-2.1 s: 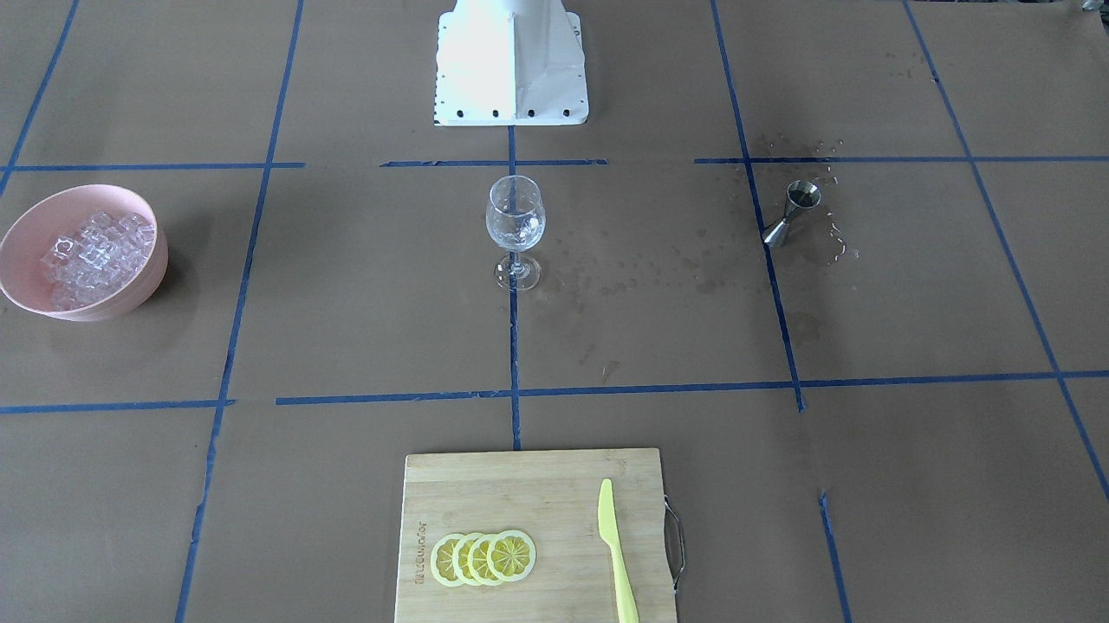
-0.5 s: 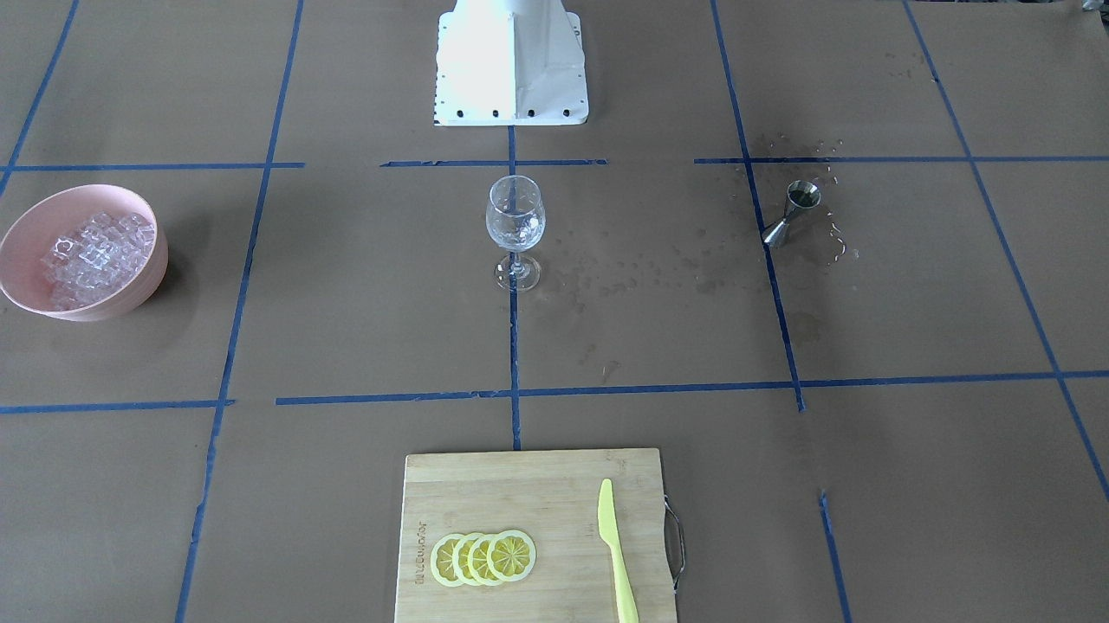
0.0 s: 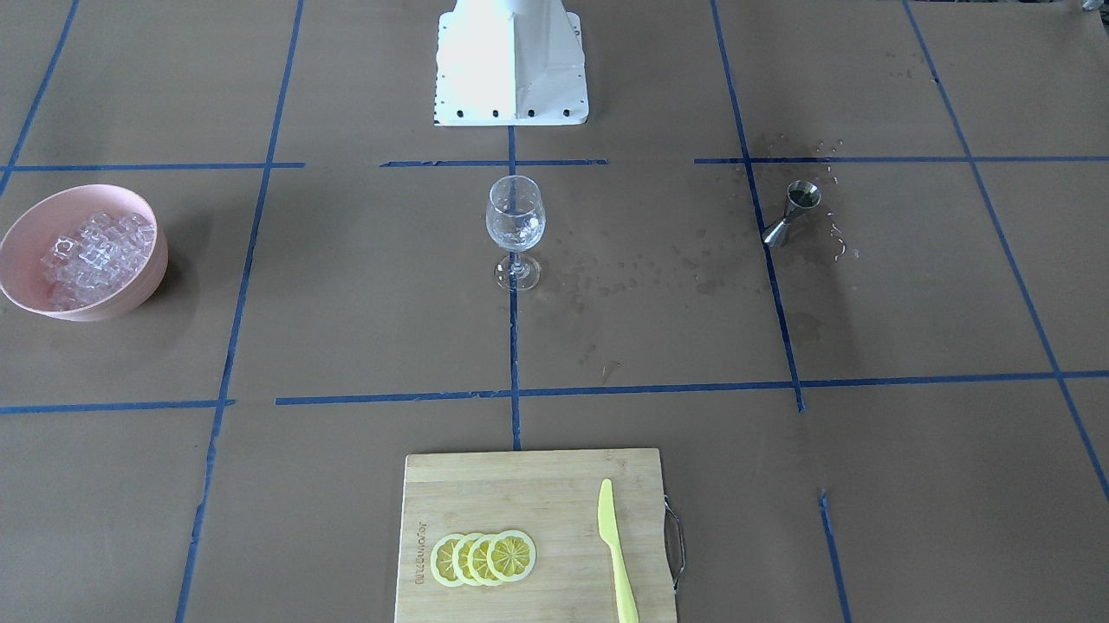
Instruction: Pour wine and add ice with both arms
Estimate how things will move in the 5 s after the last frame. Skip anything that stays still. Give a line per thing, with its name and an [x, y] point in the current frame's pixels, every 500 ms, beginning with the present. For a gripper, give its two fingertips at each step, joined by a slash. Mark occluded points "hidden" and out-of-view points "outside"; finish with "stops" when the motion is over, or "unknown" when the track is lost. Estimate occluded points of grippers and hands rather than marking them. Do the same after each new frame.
robot's left gripper: outside [1077, 259]/[992, 228] [950, 258]/[875, 235] [893, 231]/[824, 215] [849, 210]/[786, 197] [833, 207]/[773, 196] [818, 217]/[761, 207] [804, 223]/[756, 214] [799, 226]/[764, 218] stops

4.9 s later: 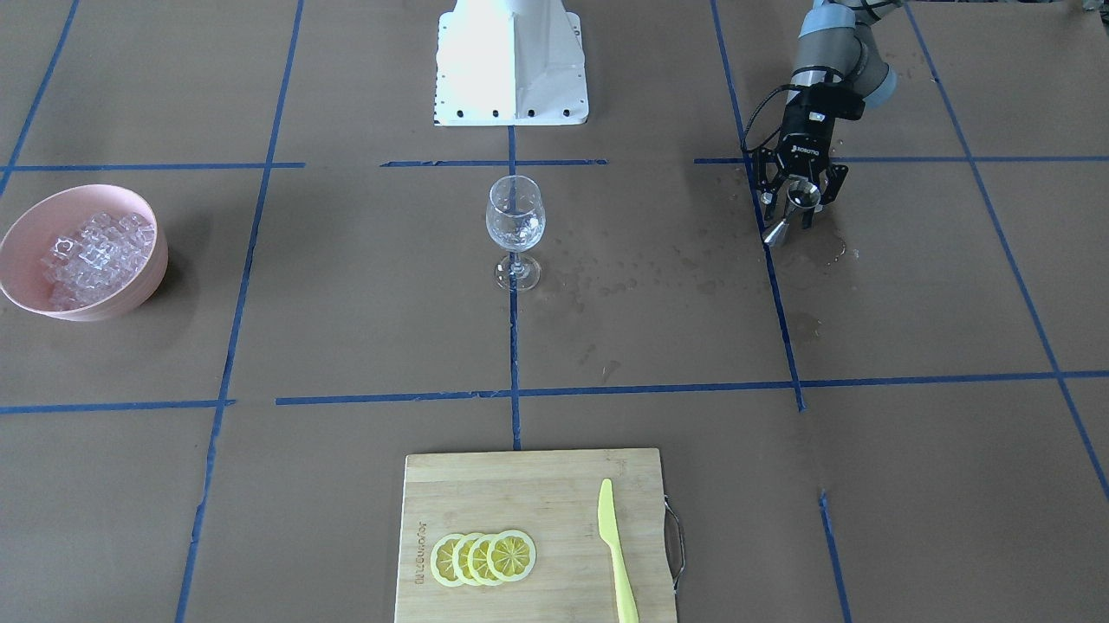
steel jigger: [792, 211] [804, 209] [816, 207] [828, 204] [779, 201] [730, 198] [677, 195] [614, 193] [572, 191] stops
robot's left gripper: [805, 228]/[770, 220] [796, 228]/[778, 224] [800, 222]/[787, 219] [830, 224]/[815, 222] [780, 228]/[763, 226] [719, 218]/[701, 217] [648, 216]/[632, 214] [592, 214]/[578, 214] [579, 211]/[567, 212] [573, 204]/[564, 208] [580, 201]/[575, 207]

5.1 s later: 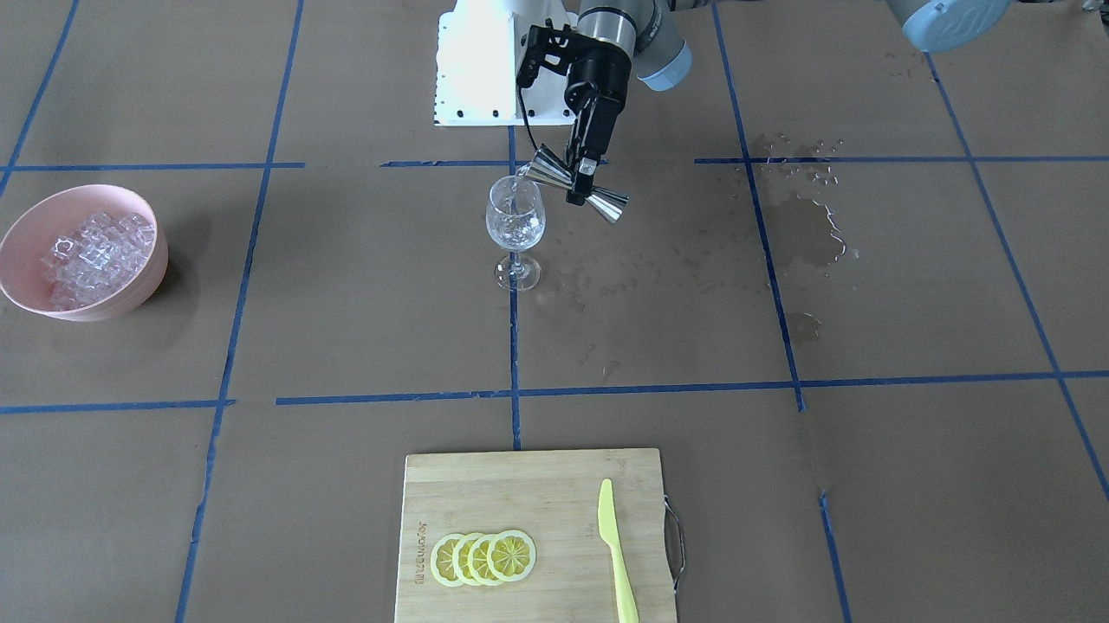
steel jigger: [575, 183] [583, 182] [587, 175] [591, 167] [603, 162] [656, 168] [718, 170] [779, 173] [837, 176] [831, 193] [825, 211]
robot's left gripper: [582, 201]/[577, 207] [591, 197]/[588, 205] [585, 190]/[585, 199] [586, 181]/[584, 190] [609, 179]/[604, 189] [689, 187]/[680, 195] [781, 191]/[768, 198] [832, 179]/[816, 177] [832, 194]/[819, 187] [823, 223]/[810, 217] [824, 236]/[811, 231]

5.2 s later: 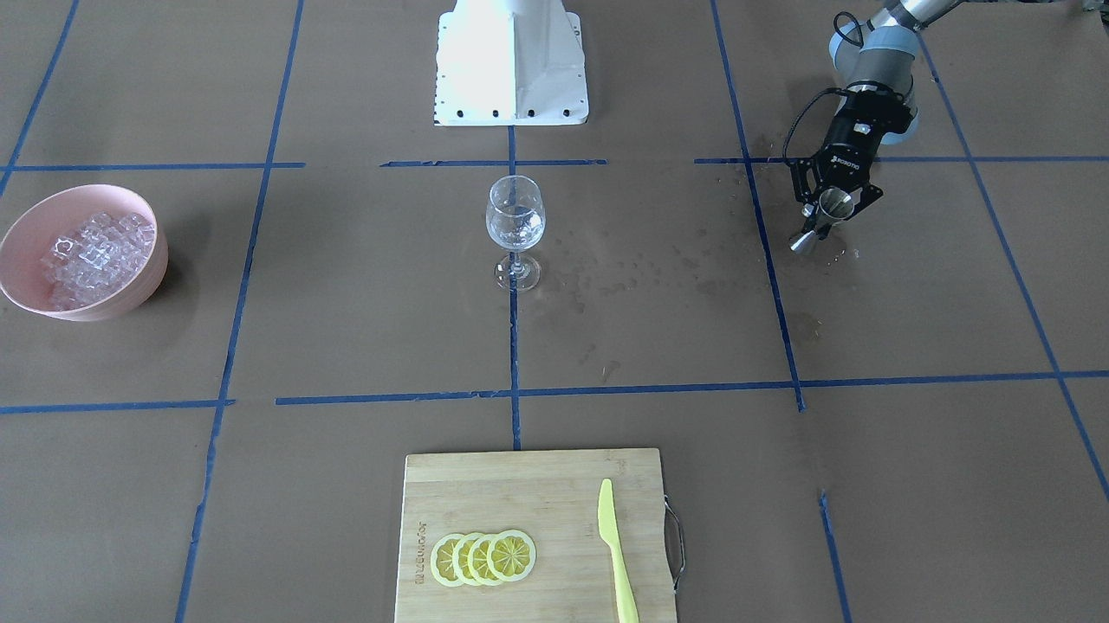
steel jigger: [823, 218] [818, 222] [812, 225] [808, 226] stops
robot's left gripper: [820, 238]/[807, 233] [815, 241]/[802, 236] [812, 243]/[799, 238] [804, 245]/[791, 240] [801, 246]/[788, 241] [797, 246]/[784, 242] [798, 248]/[786, 243] [800, 249]/[786, 243] [816, 249]/[776, 235] [843, 241]/[784, 223] [848, 227]/[787, 208]

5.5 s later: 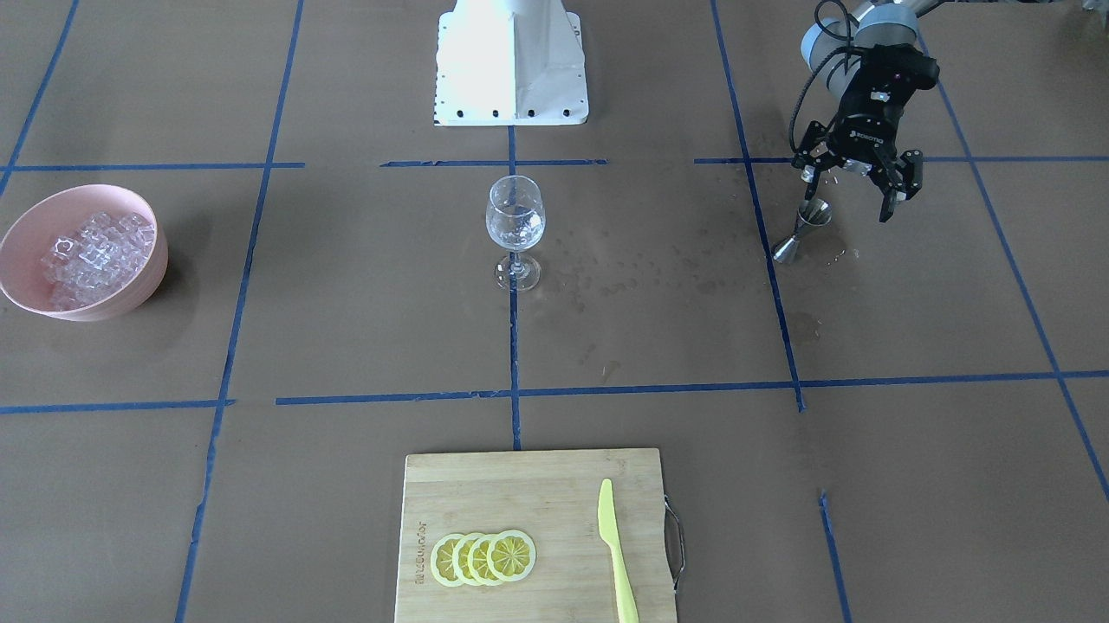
robot's left gripper: [883, 218]/[812, 198] [980, 286]/[892, 270] outside/[1023, 350] outside outside outside outside outside outside stops
robot's right gripper: outside outside outside outside outside outside outside outside [74, 230]/[6, 245] [110, 244]/[51, 262] [127, 245]/[82, 267]

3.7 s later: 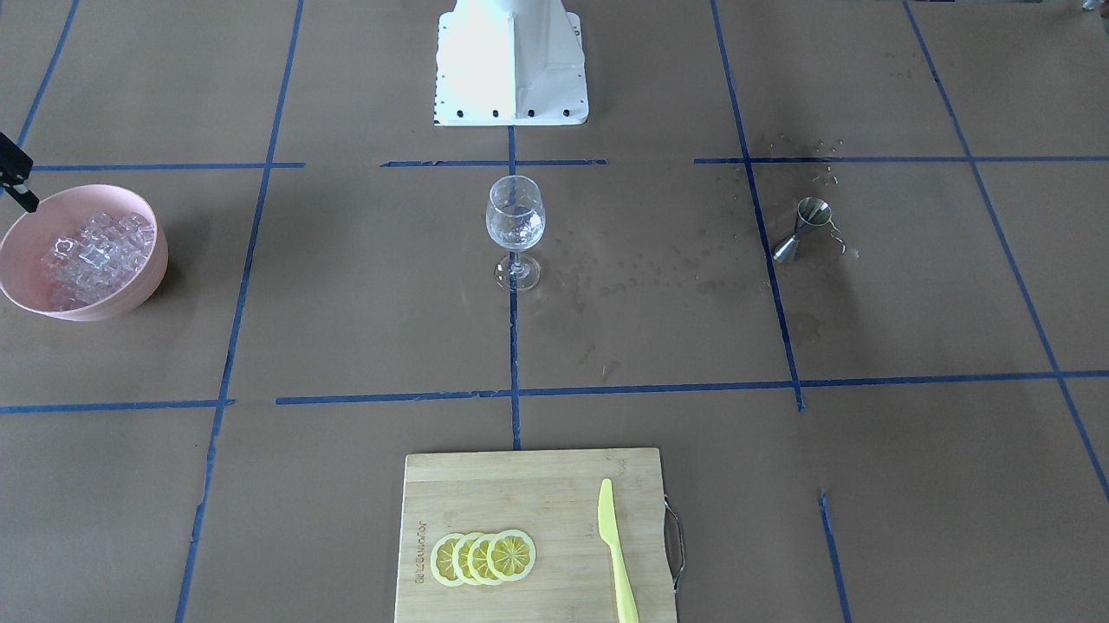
clear ice cube: [95, 256] [95, 256] [95, 256] [95, 256] [95, 256] [95, 256] [95, 256] [95, 257] [95, 257] [92, 250] [184, 231]
robot's right gripper: [32, 207]/outside [93, 238]/[30, 254] [119, 246]/[67, 264] [123, 244]/[81, 269] [106, 246]/[70, 272] [103, 247]/[69, 271] [106, 248]/[74, 271] [109, 248]/[79, 270] [105, 254]/[90, 265] [102, 245]/[87, 256] [155, 229]/[136, 239]

